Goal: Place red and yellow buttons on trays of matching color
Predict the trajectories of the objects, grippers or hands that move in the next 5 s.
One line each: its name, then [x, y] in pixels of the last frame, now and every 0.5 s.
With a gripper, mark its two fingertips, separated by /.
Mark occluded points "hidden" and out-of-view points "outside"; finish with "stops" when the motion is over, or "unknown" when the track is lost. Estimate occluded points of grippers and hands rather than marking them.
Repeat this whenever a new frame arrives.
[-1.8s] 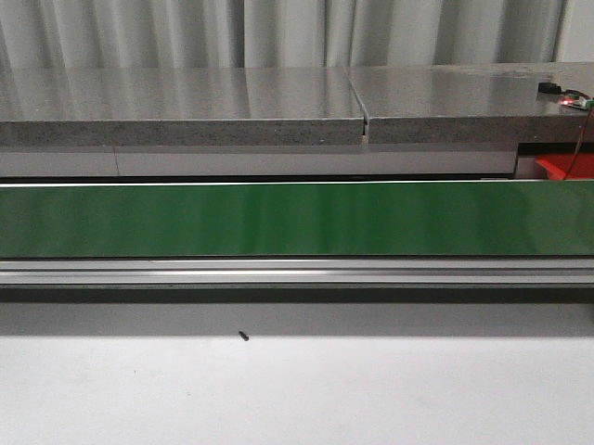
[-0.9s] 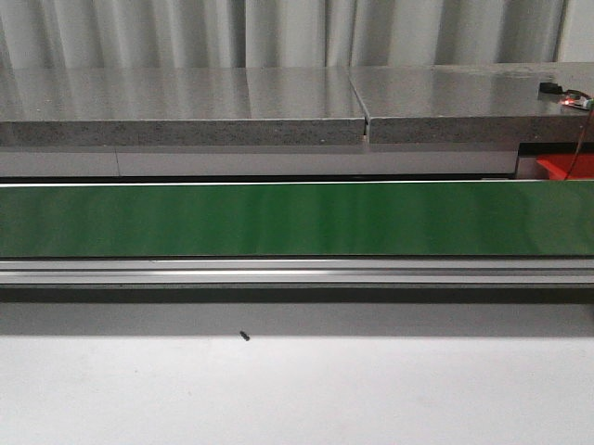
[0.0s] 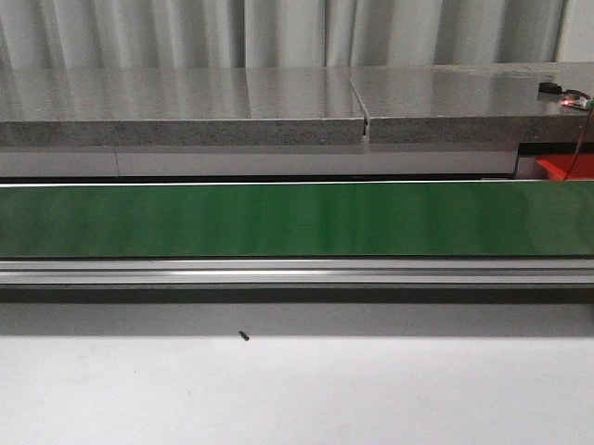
yellow push button: hidden hidden hidden hidden hidden [2, 213] [10, 206] [27, 197] [44, 187] [65, 184] [89, 184]

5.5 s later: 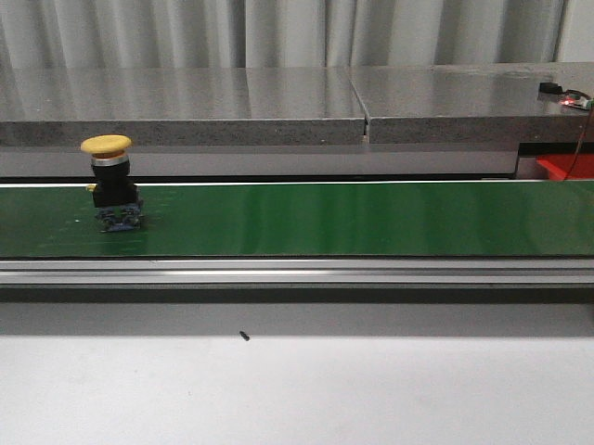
yellow push button: [113, 184] [141, 184] [168, 184] [194, 183] [222, 183] [249, 183] [274, 183] [299, 183] [324, 183] [350, 183] [378, 183]
yellow push button: hidden hidden hidden hidden hidden hidden [5, 202] [14, 188] [27, 184] [49, 183] [74, 182]
robot's right gripper: outside outside outside outside outside outside outside outside outside outside [494, 75]/[561, 95]

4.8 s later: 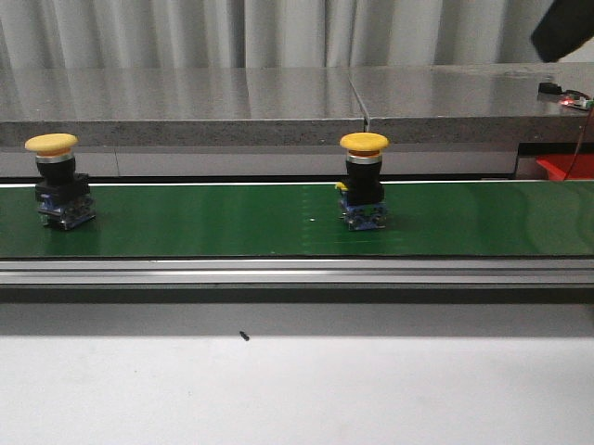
yellow push button: [364, 183] [394, 183] [423, 182] [455, 164] hidden hidden hidden hidden hidden hidden hidden
yellow push button: [61, 183] [89, 182] [117, 182] [143, 182] [167, 182] [192, 181] [217, 181] [244, 181] [271, 181] [301, 180] [331, 180]
robot's right gripper: [565, 39]/outside [431, 112]/[495, 127] [397, 150]/[454, 157] [415, 156]/[445, 159] outside outside outside outside outside [586, 88]/outside [425, 143]/[485, 154]

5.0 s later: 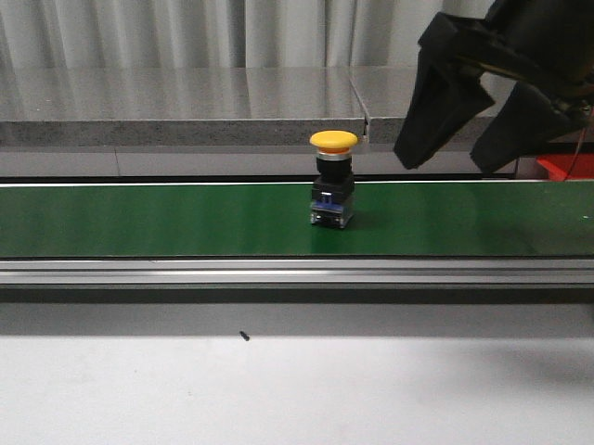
yellow push button: [333, 180] [378, 163] [424, 146] [469, 129] hidden hidden hidden hidden hidden hidden hidden
robot's right gripper: [419, 147]/[479, 158] [362, 138]/[418, 146] [354, 155]/[389, 160] [431, 105]/[463, 110] outside outside outside outside outside outside outside

